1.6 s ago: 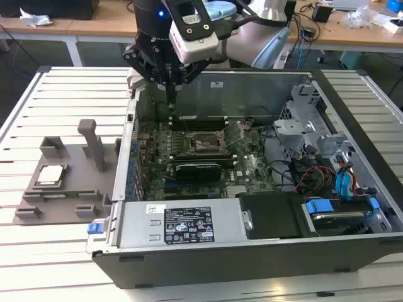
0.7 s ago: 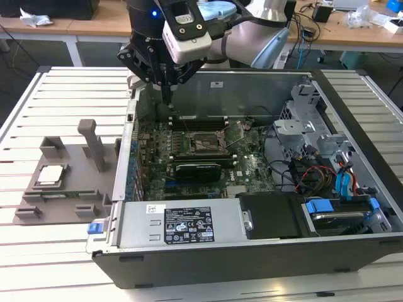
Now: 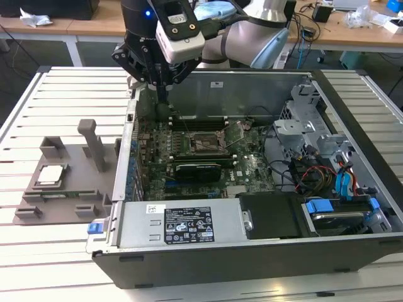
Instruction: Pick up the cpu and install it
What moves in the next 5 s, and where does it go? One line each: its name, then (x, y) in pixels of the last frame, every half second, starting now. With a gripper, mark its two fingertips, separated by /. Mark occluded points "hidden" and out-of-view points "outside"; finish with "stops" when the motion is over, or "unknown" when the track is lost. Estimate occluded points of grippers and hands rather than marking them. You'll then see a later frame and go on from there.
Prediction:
gripper: (164, 103)/(164, 103) (156, 103)/(156, 103) (152, 103)/(152, 103) (149, 103)/(148, 103) (146, 103)/(145, 103) (143, 103)/(143, 103) (140, 103)/(139, 103) (135, 103)/(135, 103) (131, 104)/(131, 104) (128, 104)/(127, 104) (125, 104)/(125, 104)

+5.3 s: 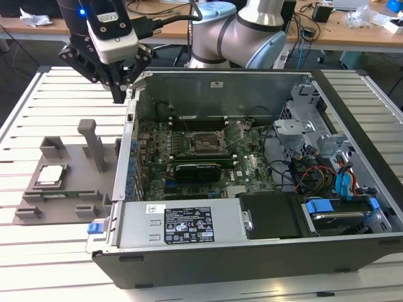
gripper: (123, 104)/(123, 104) (121, 104)/(121, 104) (119, 104)/(118, 104) (117, 104)/(117, 104) (115, 104)/(115, 104) (114, 104)/(113, 104) (111, 104)/(111, 104) (109, 104)/(109, 104) (107, 104)/(106, 104) (104, 104)/(103, 104) (101, 104)/(101, 104)

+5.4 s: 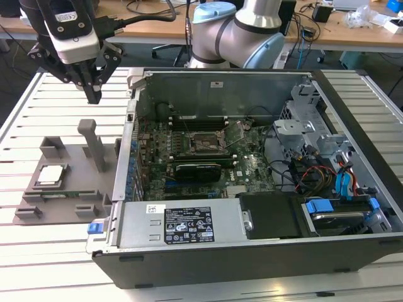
gripper: (99, 104)/(99, 104) (96, 104)/(95, 104) (92, 104)/(91, 104) (89, 104)/(89, 104) (86, 104)/(86, 104) (83, 104)/(83, 104) (81, 104)/(80, 104) (77, 104)/(76, 104) (73, 104)/(73, 104) (70, 105)/(70, 105) (67, 105)/(67, 105)

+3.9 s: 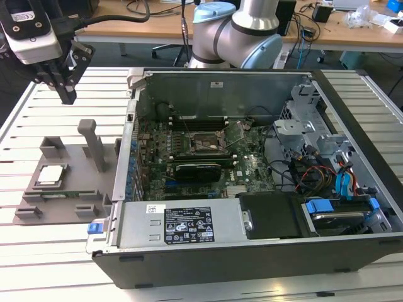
gripper: (74, 104)/(74, 104) (71, 105)/(70, 105) (68, 105)/(67, 105) (65, 105)/(64, 105) (62, 105)/(61, 105) (59, 105)/(58, 105) (56, 105)/(56, 105) (55, 105)/(54, 105) (53, 105)/(53, 105) (51, 105)/(51, 105) (50, 105)/(49, 105)

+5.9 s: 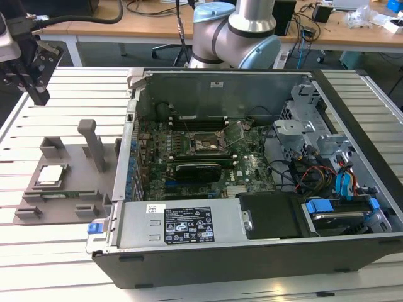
gripper: (46, 105)/(46, 105) (44, 105)/(43, 105) (41, 105)/(41, 105) (39, 106)/(38, 106) (37, 106)/(36, 106) (34, 106)/(34, 106) (32, 106)/(31, 106) (29, 106)/(29, 106) (27, 106)/(27, 106) (25, 106)/(24, 106) (22, 106)/(22, 106)

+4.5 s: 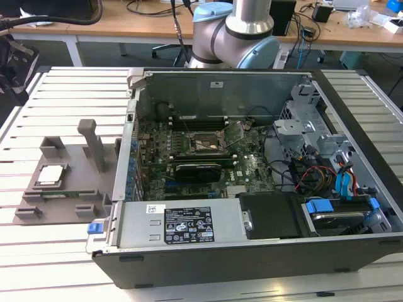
gripper: (25, 106)/(24, 106) (22, 106)/(22, 106) (20, 106)/(20, 106) (17, 106)/(17, 106) (13, 106)/(13, 106) (8, 106)/(7, 106) (4, 107)/(4, 107) (1, 107)/(1, 107) outside stops

